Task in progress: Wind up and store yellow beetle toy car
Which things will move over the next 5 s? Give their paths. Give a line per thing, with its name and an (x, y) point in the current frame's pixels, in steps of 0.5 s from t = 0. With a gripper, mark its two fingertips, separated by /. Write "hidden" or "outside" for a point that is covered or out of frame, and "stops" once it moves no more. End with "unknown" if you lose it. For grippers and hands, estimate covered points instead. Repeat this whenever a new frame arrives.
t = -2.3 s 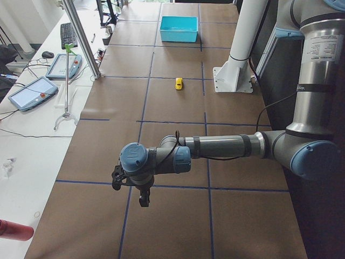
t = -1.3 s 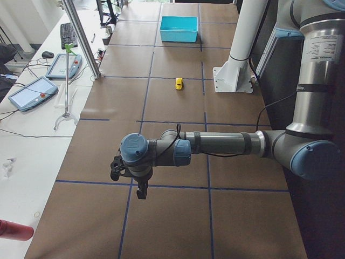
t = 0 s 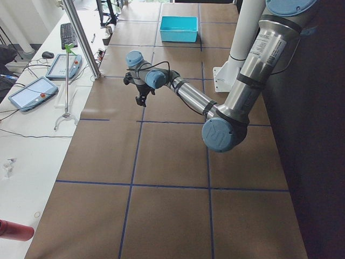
robot's left gripper: (145, 108)/(153, 96) (151, 87)/(160, 78) (159, 70)/(169, 62) (172, 60)/(182, 53) (175, 64)/(186, 60) (169, 68)/(181, 68) (170, 73)/(182, 73) (174, 78)/(185, 78) (175, 80)/(186, 80) (177, 79)/(183, 79) (170, 72)/(177, 72)

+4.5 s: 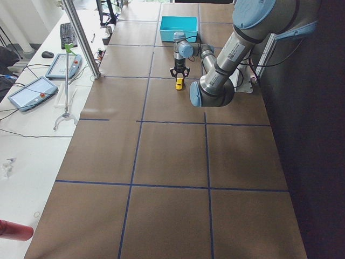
yellow beetle toy car: (180, 84) (176, 80) (172, 76) (169, 74) (168, 74) (168, 75) (168, 76) (167, 78) (165, 80) (166, 83) (167, 85)
robot's left gripper: (177, 79)/(183, 79) (170, 72)/(177, 72) (167, 69)/(173, 70) (167, 71)/(174, 71) (167, 71)/(173, 71) (166, 72)/(172, 72) (166, 72)/(172, 72) (165, 74)/(171, 74) (163, 78)/(170, 77) (164, 80)/(170, 80) (166, 83)/(172, 83)

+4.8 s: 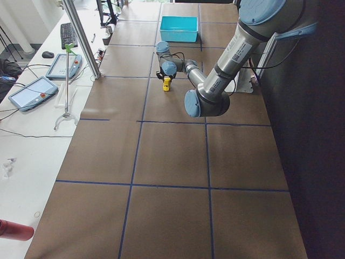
yellow beetle toy car: (167, 84) (168, 87) (168, 90) (167, 92) (167, 94) (167, 95) (168, 95) (172, 84) (178, 67) (181, 54) (184, 45)
robot's left gripper: (165, 82)/(172, 82) (166, 85)/(173, 85) (166, 87)/(172, 87) (165, 90)/(172, 90) (165, 91)/(172, 91) (165, 93)/(172, 93) (166, 94)/(173, 94) (164, 94)/(176, 94) (163, 95)/(175, 95) (156, 99)/(169, 98) (149, 106)/(162, 104)

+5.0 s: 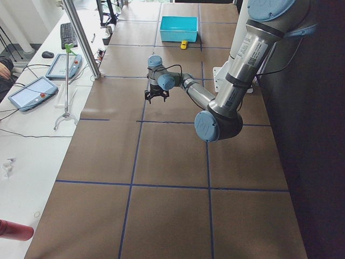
robot's left gripper: (149, 106)/(162, 104) (142, 113)/(155, 109) (139, 126)/(152, 119) (138, 148)/(150, 136) (148, 173)/(154, 156) (153, 200)/(156, 180) stops
robot's right gripper: outside outside outside (170, 5)/outside (175, 10)/(167, 7) (179, 22)/(169, 20) (185, 32)/(174, 31) (189, 39)/(179, 39) (189, 44)/(179, 43) (188, 44)/(180, 44) (188, 43)/(183, 43)

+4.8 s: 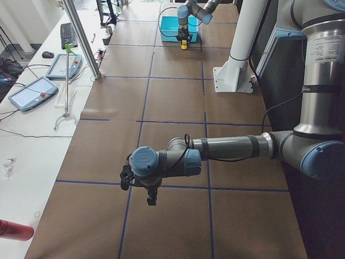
yellow beetle toy car: (184, 45) (183, 34) (182, 24) (180, 25) (180, 27) (180, 29) stops
robot's right gripper: (187, 44)/(182, 44) (187, 35)/(182, 35) (185, 23)/(180, 23) (184, 24)/(179, 24) (182, 28)/(178, 28) (182, 31)/(177, 31) (184, 27)/(175, 27) (182, 10)/(173, 8) outside outside outside

